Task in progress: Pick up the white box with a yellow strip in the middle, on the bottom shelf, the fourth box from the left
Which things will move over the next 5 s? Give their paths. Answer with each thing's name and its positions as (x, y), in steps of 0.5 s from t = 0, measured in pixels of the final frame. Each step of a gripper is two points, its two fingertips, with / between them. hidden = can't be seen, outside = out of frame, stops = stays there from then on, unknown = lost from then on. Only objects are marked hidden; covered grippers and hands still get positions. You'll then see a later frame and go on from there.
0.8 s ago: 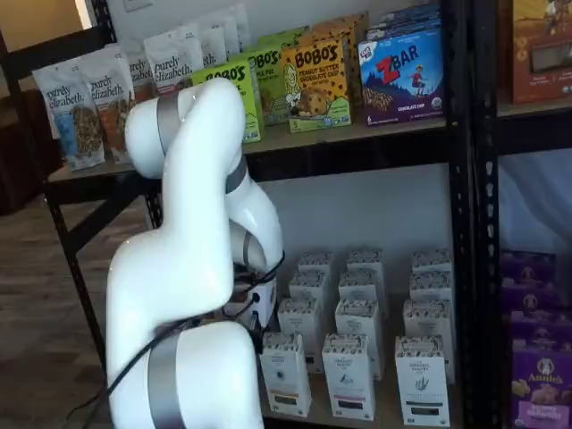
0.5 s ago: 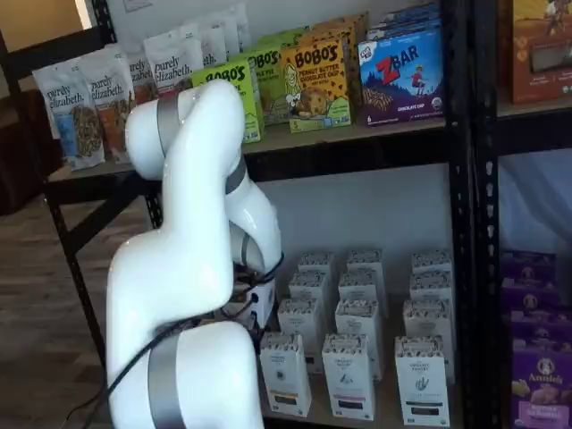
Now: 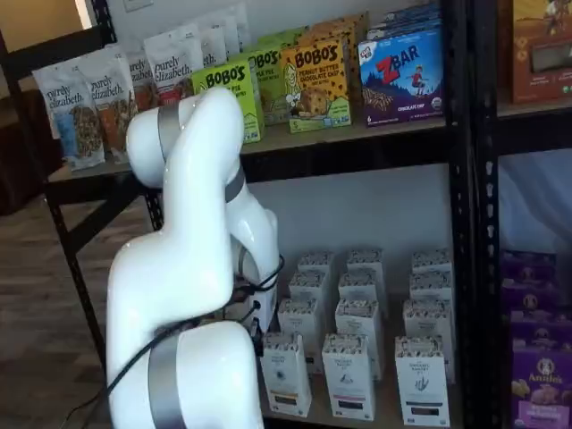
gripper: (258, 347)/(267, 319) (262, 348)/(271, 319) (268, 348)/(276, 320) (273, 349)/(281, 321) (277, 348)/(284, 321) (277, 354)/(285, 327) (279, 358)/(286, 332) (279, 360)/(286, 334) (279, 360)/(286, 336) (281, 359)/(286, 339) (282, 358)/(287, 342)

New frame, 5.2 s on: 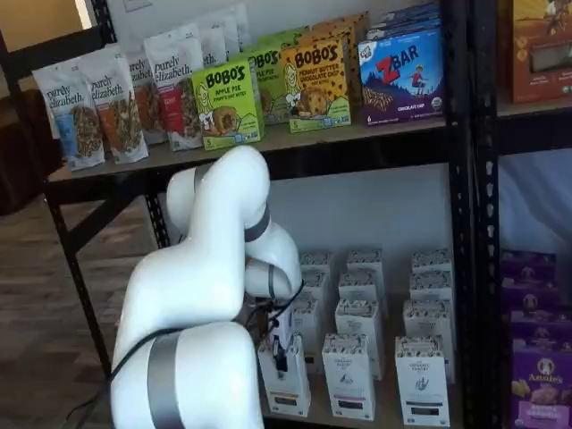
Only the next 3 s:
white box with yellow strip: (285, 375) (280, 378) (274, 381) (269, 383) (265, 388) (270, 386) (268, 380)
gripper: (282, 358)/(286, 343) (279, 357)/(283, 342) (271, 364)/(276, 348) (265, 372)/(270, 356) (261, 374)/(267, 357) (262, 372)/(268, 354) (258, 364)/(265, 346)

